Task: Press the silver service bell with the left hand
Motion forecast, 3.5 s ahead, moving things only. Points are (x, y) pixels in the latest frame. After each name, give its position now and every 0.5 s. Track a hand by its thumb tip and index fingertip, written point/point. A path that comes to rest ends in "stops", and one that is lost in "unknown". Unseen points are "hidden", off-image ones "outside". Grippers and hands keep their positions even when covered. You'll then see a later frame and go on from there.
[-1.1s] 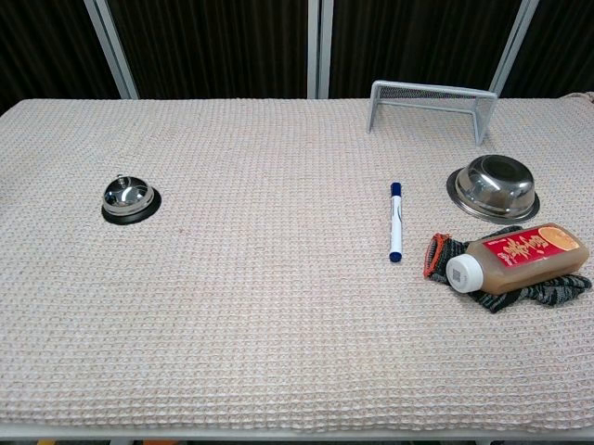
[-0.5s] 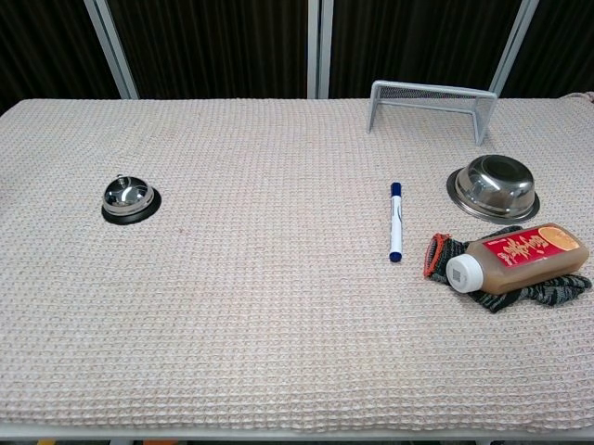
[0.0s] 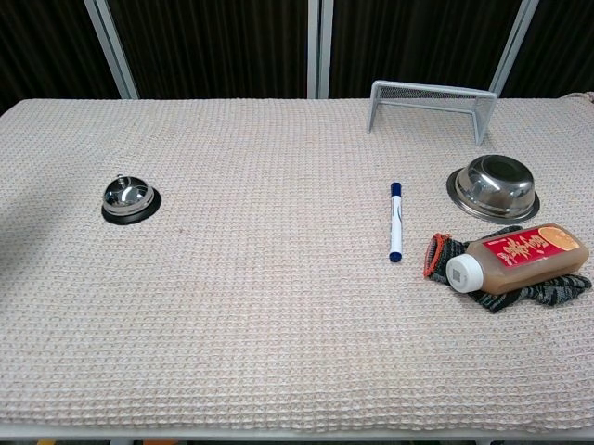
left robot hand: outside (102, 225)/(125, 140) (163, 218)/(165, 160) (165, 229)/(166, 176) (165, 230)/(166, 177) (167, 230)/(168, 178) (166, 230)/(166, 177) outside

